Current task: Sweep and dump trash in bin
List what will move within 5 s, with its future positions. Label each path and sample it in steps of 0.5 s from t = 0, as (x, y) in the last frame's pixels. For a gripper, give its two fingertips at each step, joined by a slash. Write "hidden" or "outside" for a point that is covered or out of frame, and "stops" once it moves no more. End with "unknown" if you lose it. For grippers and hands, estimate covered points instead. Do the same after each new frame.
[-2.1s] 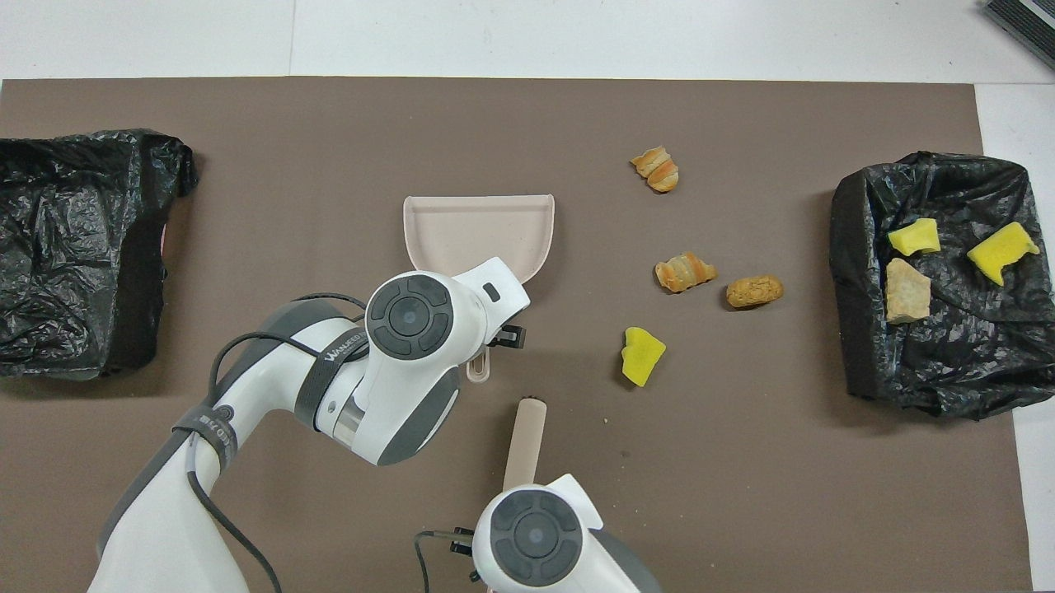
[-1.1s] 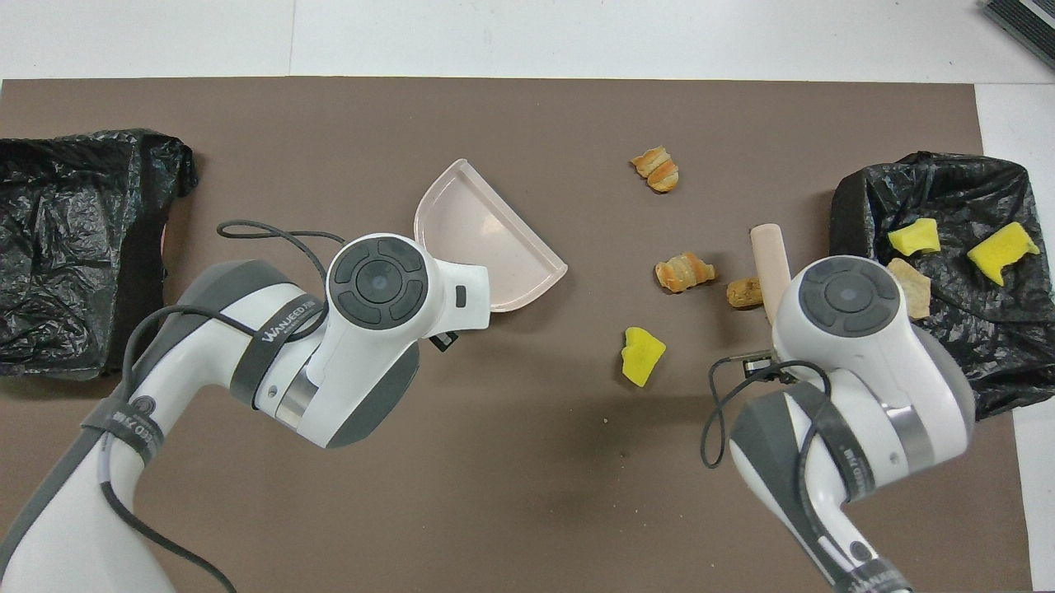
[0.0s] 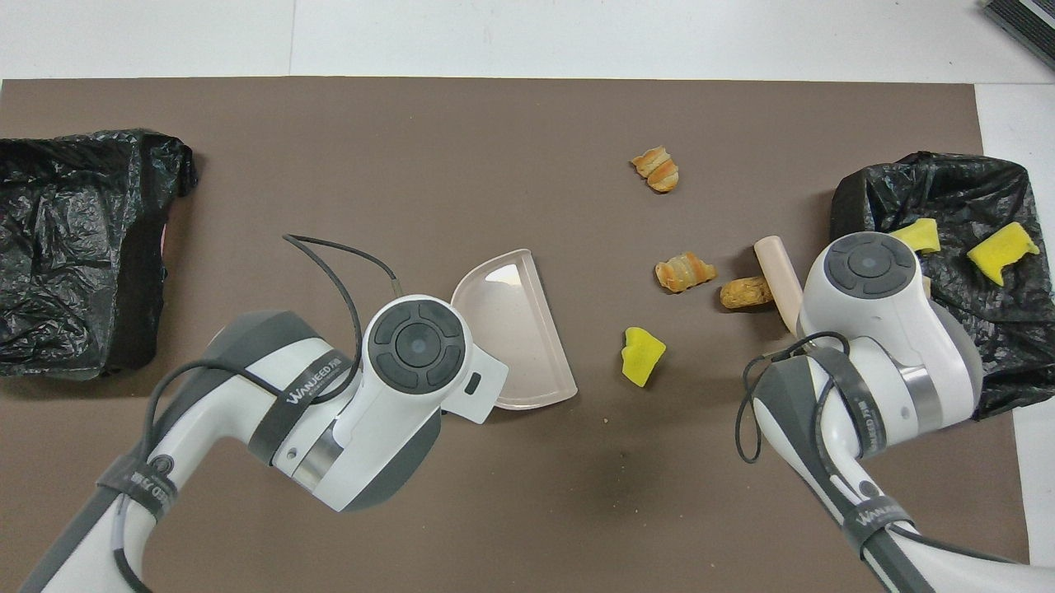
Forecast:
beige dustpan: (493, 338) (498, 367) (494, 373) (493, 372) (490, 371) (490, 371) (490, 371) (490, 371) (490, 371) (486, 369) (469, 360)
beige hand brush: (801, 326) (752, 338) (650, 360) (595, 376) (636, 349) (722, 287) (732, 196) (719, 181) (688, 195) (667, 212) (583, 283)
small striped croissant: (656, 168) (656, 168) (656, 168) (656, 168) (656, 168) (656, 168) (656, 168) (652, 171) (634, 182) (614, 199) (536, 274)
small golden croissant: (684, 272) (684, 272) (600, 273) (561, 273) (554, 273) (554, 273) (554, 273) (554, 273) (554, 273) (551, 281) (537, 315)
brown oval nugget: (747, 292) (698, 301) (587, 328) (510, 361) (506, 363) (508, 362) (508, 362) (508, 362) (508, 362) (505, 361) (491, 354)
yellow sponge piece: (641, 354) (641, 354) (605, 373) (539, 407) (526, 412) (526, 412) (526, 412) (526, 412) (526, 412) (523, 410) (509, 402)
robot's left gripper: (428, 400)/(420, 378) (426, 412)/(419, 391) (424, 414)/(416, 393) (423, 413)/(415, 392) (419, 411)/(412, 390) (419, 411)/(412, 390) (419, 411)/(412, 390) (419, 411)/(412, 390) (419, 411)/(412, 390) (410, 409)/(402, 388) (401, 405)/(393, 384)
robot's right gripper: (790, 373)/(772, 378) (719, 386)/(702, 389) (622, 419)/(606, 423) (610, 426)/(593, 430) (704, 372)/(686, 376) (776, 290)/(758, 297) (763, 223)/(746, 231) (751, 209)/(737, 218) (715, 218)/(703, 230) (663, 253)/(652, 266) (623, 294)/(615, 309)

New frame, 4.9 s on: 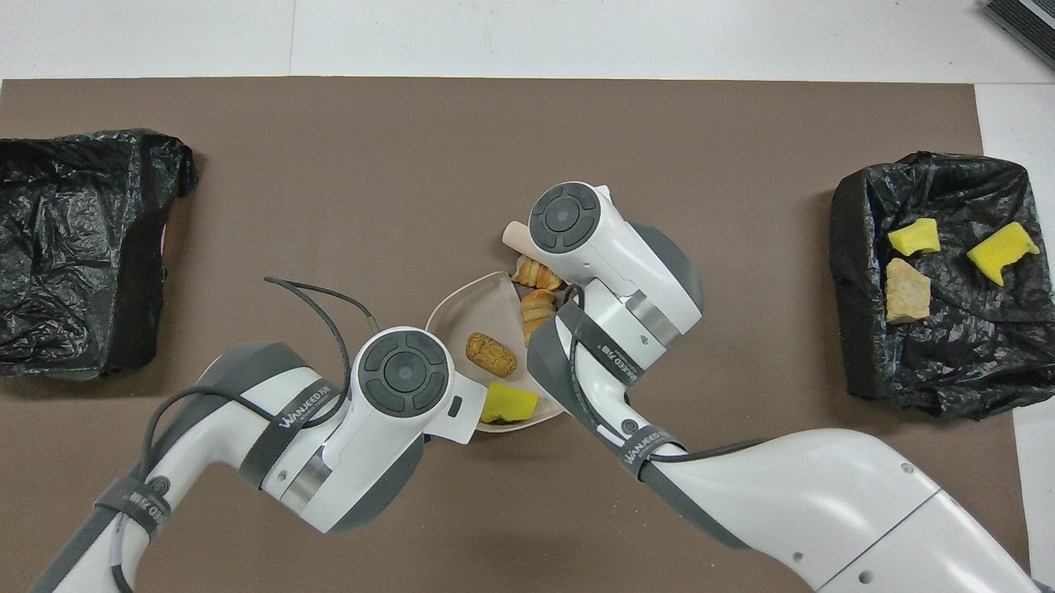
beige dustpan: (470, 361) (467, 359) (441, 343) (445, 341) (450, 347) (447, 349) (442, 352) (419, 343) (299, 300) (214, 274) (81, 258)
beige hand brush: (585, 282) (575, 288) (546, 332) (589, 325) (620, 384) (599, 395) (555, 406) (588, 410) (525, 487) (509, 502) (506, 502)
small striped croissant: (537, 272) (531, 285) (468, 316) (473, 315) (478, 321) (476, 321) (472, 320) (454, 312) (344, 269) (264, 243) (121, 224)
small golden croissant: (537, 313) (536, 324) hidden (547, 361) (552, 364) (532, 365) (492, 366) (469, 360) (350, 322) (271, 297) (131, 281)
brown oval nugget: (491, 354) (488, 352) (461, 348) (463, 346) (466, 351) (457, 350) (438, 349) (414, 336) (294, 294) (212, 271) (77, 258)
yellow sponge piece: (509, 402) (506, 402) (482, 384) (483, 384) (485, 390) (479, 392) (469, 395) (442, 386) (317, 347) (238, 327) (100, 312)
robot's left gripper: (403, 405)/(394, 385) (392, 400)/(382, 380) (378, 388)/(368, 369) (379, 385)/(372, 364) (381, 386)/(374, 365) (379, 385)/(373, 364) (363, 371)/(361, 349) (306, 334)/(306, 312) (185, 302)/(187, 278) (21, 285)/(19, 259) outside
robot's right gripper: (631, 283)/(624, 298) (583, 346)/(573, 359) (590, 366)/(577, 379) (674, 383)/(657, 393) (637, 441)/(621, 446) (554, 463)/(536, 465) (585, 457)/(567, 459) (603, 484)/(584, 486) (538, 554)/(520, 556) (522, 559)/(502, 560) (530, 513)/(462, 515)

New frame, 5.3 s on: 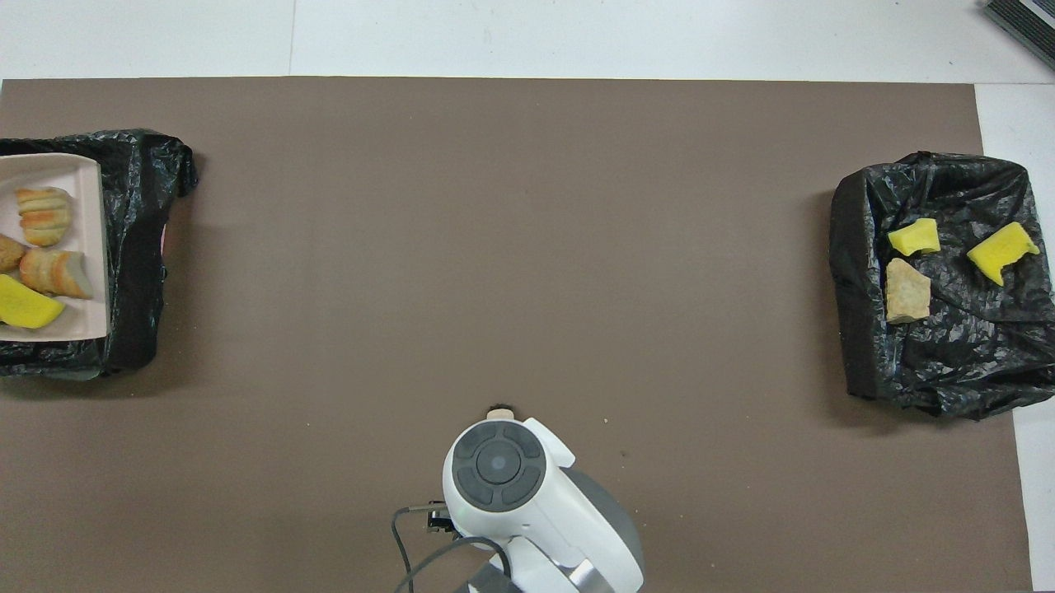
beige dustpan: (8, 249) (2, 241) (3, 239) (2, 244) hidden hidden (3, 222) (83, 215) (267, 208) (422, 212) (479, 216)
small striped croissant: (43, 214) (5, 209) (11, 208) (102, 209) (105, 209) (105, 209) (105, 209) (105, 209) hidden hidden (105, 209)
small golden croissant: (54, 272) (27, 269) (34, 267) (94, 262) (102, 260) (102, 260) (102, 260) (102, 260) (102, 260) hidden (102, 260)
brown oval nugget: (3, 250) hidden hidden (48, 230) (68, 209) (68, 209) (68, 209) (68, 209) hidden hidden (68, 209)
yellow sponge piece: (25, 303) (0, 298) (2, 297) (2, 298) hidden (7, 303) (13, 320) (13, 320) (13, 320) hidden (13, 320)
robot's left gripper: outside outside outside outside outside outside outside outside (222, 256)/(203, 237) (404, 268)/(382, 259) (495, 273)/(472, 275)
robot's right gripper: (557, 464)/(484, 469) (658, 367)/(582, 382) (811, 279)/(733, 304) (925, 247)/(837, 260) (976, 275)/(885, 277) (999, 278)/(907, 272) (1024, 277)/(930, 267) (1015, 281)/(920, 272) stops

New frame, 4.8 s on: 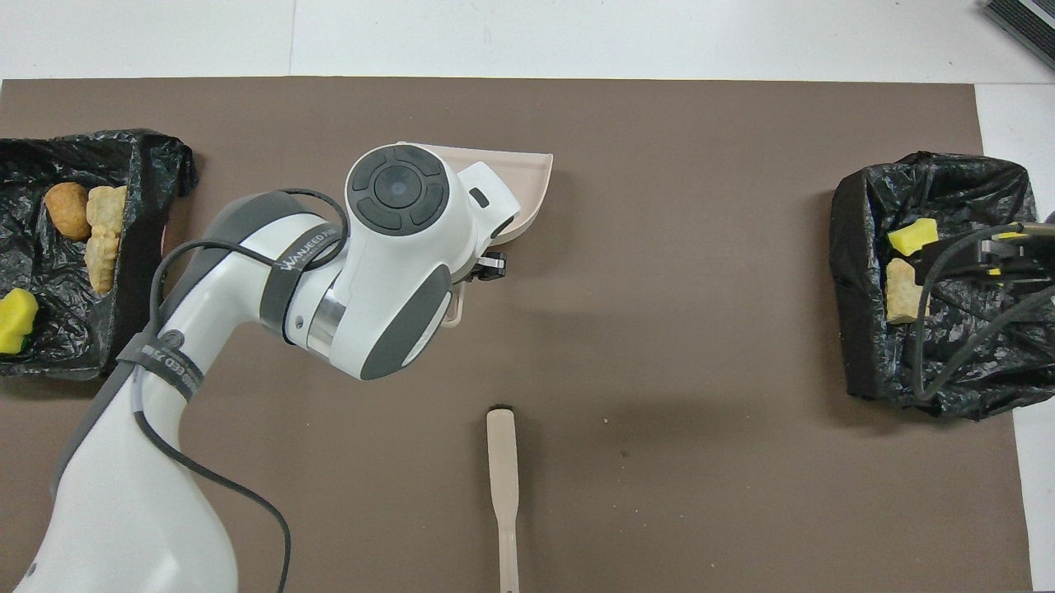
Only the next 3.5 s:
beige dustpan: (471, 214) (488, 219) (505, 242) stops
robot's left gripper: (466, 271)/(443, 269) (513, 291)/(491, 292) (520, 299)/(487, 300) (481, 271)/(414, 272) (290, 252)/(209, 240) (165, 288)/(70, 271) (145, 285)/(50, 270) (144, 282)/(49, 267)

